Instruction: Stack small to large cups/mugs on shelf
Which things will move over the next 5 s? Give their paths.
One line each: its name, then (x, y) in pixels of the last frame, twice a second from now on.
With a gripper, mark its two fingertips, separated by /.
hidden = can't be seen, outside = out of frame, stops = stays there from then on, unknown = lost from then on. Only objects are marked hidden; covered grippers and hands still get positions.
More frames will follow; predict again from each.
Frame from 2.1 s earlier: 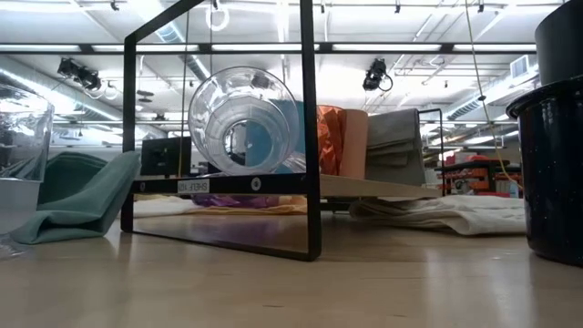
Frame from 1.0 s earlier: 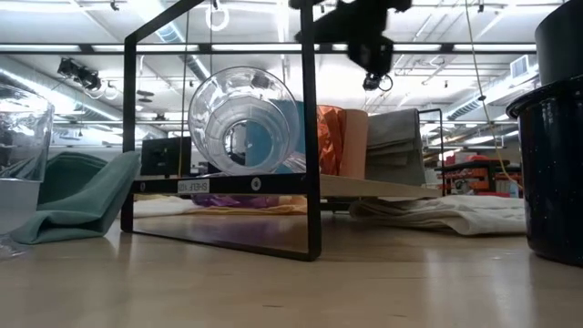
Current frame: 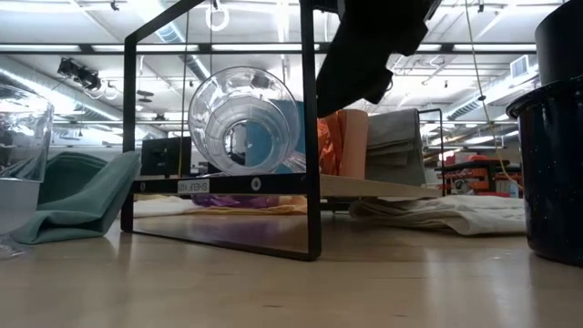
clear plastic coffee dripper: (244, 122) (244, 122) (237, 122) (232, 122) (230, 122) (227, 121) (227, 117) (224, 116) (197, 128) (95, 183) (177, 186)
robot's right gripper: (321, 98)/(320, 117) (318, 114)/(317, 133) (303, 116)/(304, 137) (297, 110)/(300, 132) (301, 123)/(303, 142) (293, 143)/(299, 159) (293, 166)/(299, 179) (294, 172)/(298, 179) (310, 185)/(311, 185) (316, 180)/(316, 181) (341, 82)/(343, 88)

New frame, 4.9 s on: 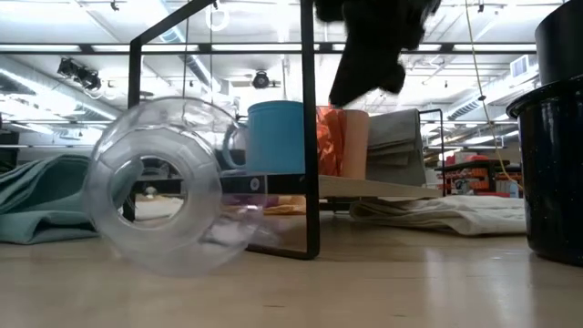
robot's right gripper: (336, 106)/(338, 111) outside outside outside outside outside outside outside stops

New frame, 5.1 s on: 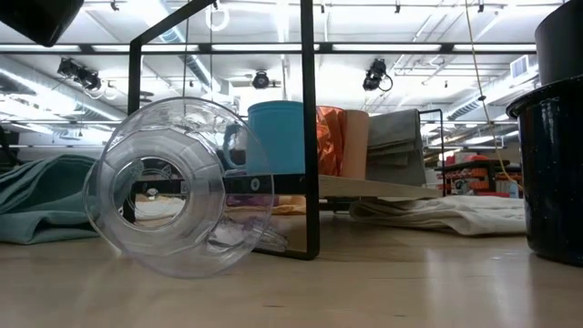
clear mug with frosted base: hidden hidden hidden hidden hidden hidden hidden (215, 66) (210, 65) (210, 74) (214, 96)
robot's left gripper: outside outside outside outside outside outside (207, 58)/(207, 57) (217, 71)/(217, 70) (213, 76)/(214, 75) (214, 82)/(214, 82) (219, 95)/(219, 94)

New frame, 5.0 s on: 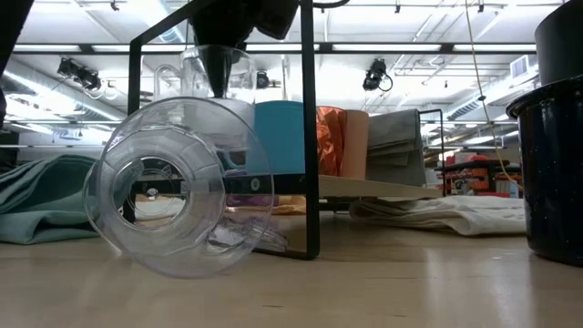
clear mug with frosted base: (214, 96) (192, 125) (196, 127) stops
robot's left gripper: (219, 95)/(219, 94) (198, 122)/(198, 122) (204, 123)/(204, 123) (203, 125)/(203, 121) (204, 104)/(205, 94) (224, 58)/(227, 40) outside outside (208, 74)/(206, 75) (220, 119)/(215, 115) (235, 120)/(224, 117)

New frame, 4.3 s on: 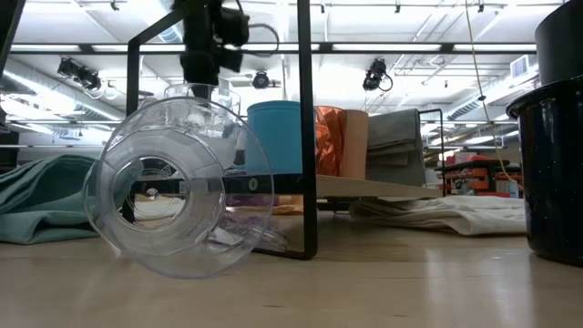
robot's left gripper: (209, 113)/(206, 111) (235, 114)/(224, 112) (234, 140)/(224, 134) (239, 144)/(229, 138) (249, 141)/(240, 136) (233, 143)/(227, 141) (235, 142)/(229, 141) (223, 148)/(216, 145) (225, 163)/(216, 157) (231, 178)/(221, 177) (232, 179)/(223, 179)

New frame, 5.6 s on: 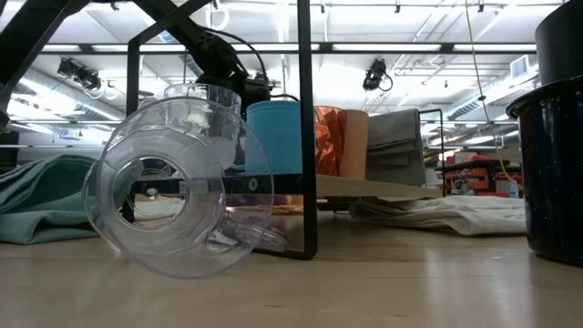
purple cup: (245, 190) (246, 190) (247, 190) (248, 190) (249, 190) (255, 182) hidden (299, 90) (325, 33) (338, 0) hidden
robot's left gripper: (230, 190)/(224, 188) (228, 189)/(224, 187) (226, 188)/(223, 186) (229, 193)/(227, 191) (229, 196)/(226, 194) (233, 186)/(231, 184) (255, 146)/(256, 142) (268, 102)/(273, 96) (298, 57)/(305, 40) (343, 2)/outside outside

